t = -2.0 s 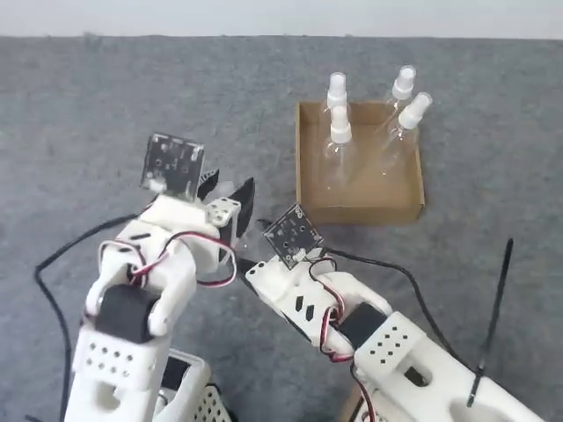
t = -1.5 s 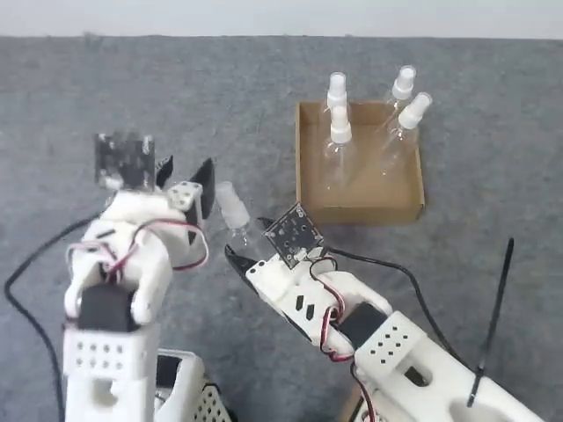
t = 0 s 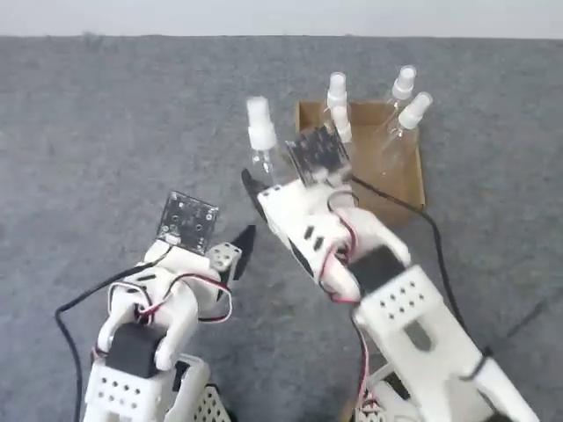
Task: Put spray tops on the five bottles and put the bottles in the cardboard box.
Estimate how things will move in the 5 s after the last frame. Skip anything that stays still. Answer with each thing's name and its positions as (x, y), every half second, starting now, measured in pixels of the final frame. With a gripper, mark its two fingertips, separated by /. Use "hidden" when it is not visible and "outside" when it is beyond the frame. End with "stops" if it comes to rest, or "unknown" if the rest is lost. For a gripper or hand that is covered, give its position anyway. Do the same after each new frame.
clear spray bottle: (267, 161) (308, 159) (348, 157) (372, 156) (373, 155) (373, 155) (373, 157) (374, 158) stops
left gripper: (214, 214)/(255, 225) (217, 212)/(262, 227) (221, 210)/(269, 228) (219, 207)/(261, 224) (209, 201)/(231, 210) (201, 197)/(207, 199) stops
right gripper: (244, 170)/(283, 155) (282, 163)/(323, 153) (321, 156)/(363, 151) (346, 151)/(388, 149) (350, 149)/(390, 149) (353, 149)/(391, 151) (352, 158)/(390, 157) (351, 162)/(390, 160) stops

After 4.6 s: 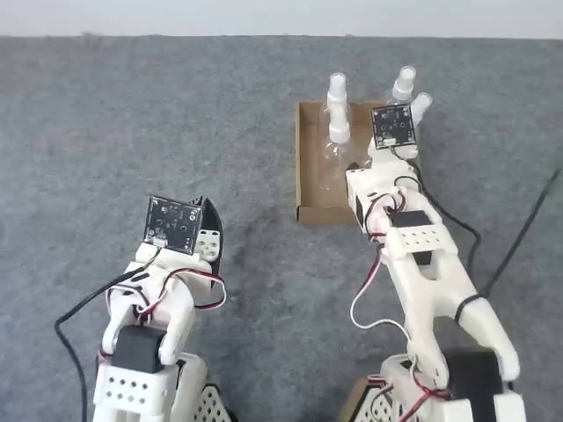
clear spray bottle: (376, 158) (378, 159) (383, 158) (391, 156) (394, 158) (396, 162) (400, 179) stops
right gripper: (353, 164)/(391, 162) (354, 165)/(393, 162) (356, 165)/(396, 163) (357, 164)/(401, 163) (359, 159)/(405, 158) (363, 146)/(409, 145) (376, 132)/(422, 131) (387, 157)/(426, 160) (386, 166)/(420, 176) (385, 169)/(414, 186) (384, 170)/(413, 188)

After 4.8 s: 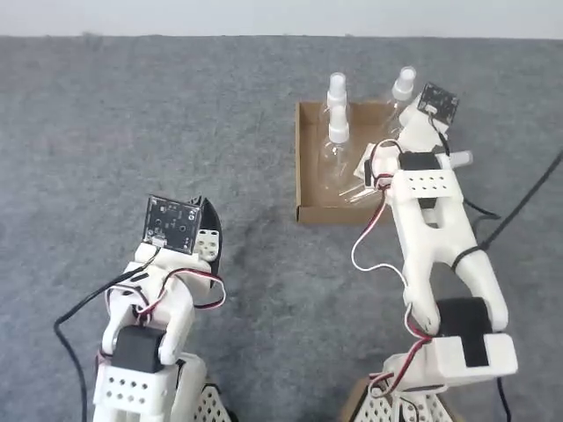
clear spray bottle: (400, 179) (401, 180) (406, 184) (406, 180) (406, 179) (408, 174) (416, 165) (437, 140) (432, 123) (398, 137) (393, 143)
right gripper: (384, 170)/(413, 187) (384, 171)/(413, 188) (391, 173)/(415, 192) (393, 173)/(413, 193) (394, 172)/(414, 192) (397, 168)/(417, 187) (402, 159)/(423, 180) (410, 142)/(437, 163) (399, 140)/(434, 151) (372, 153)/(412, 153) (368, 156)/(408, 155)

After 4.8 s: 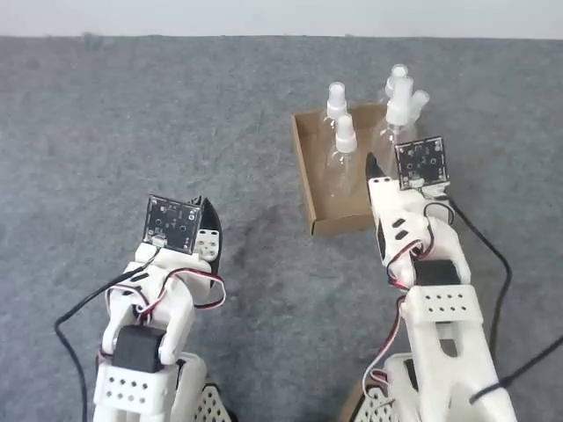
clear spray bottle: (394, 141) (391, 148) (387, 155) (387, 161) (390, 164) (393, 162) (393, 162) (393, 166) (394, 164) (400, 169) (403, 175)
right gripper: (369, 153)/(409, 153) (367, 160)/(407, 157) (365, 167)/(404, 162) (364, 174)/(403, 167) (367, 178)/(405, 171) (370, 175)/(408, 169) (370, 175)/(411, 168) (370, 179)/(411, 172) (371, 176)/(413, 169) (372, 180)/(422, 172) (372, 183)/(427, 175)

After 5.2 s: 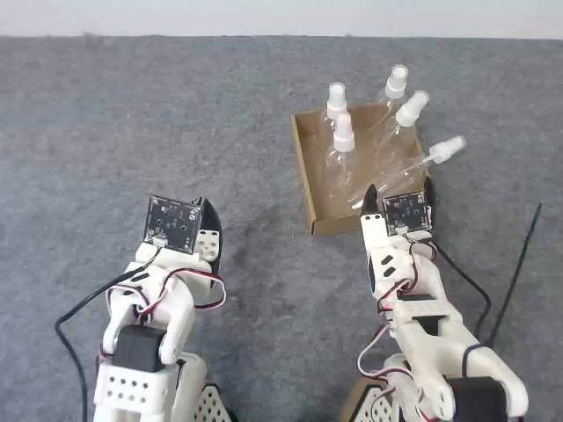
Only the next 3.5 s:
left gripper: (201, 197)/(206, 199) (201, 197)/(206, 199) (197, 197)/(201, 198) (184, 203)/(190, 205) (183, 236)/(189, 238) (182, 262)/(188, 265) stops
right gripper: (372, 184)/(428, 177) (413, 173)/(472, 175) (436, 191)/(501, 194) (422, 222)/(480, 223) (417, 241)/(466, 242) (412, 261)/(451, 261) (407, 278)/(435, 276) (407, 278)/(435, 276)

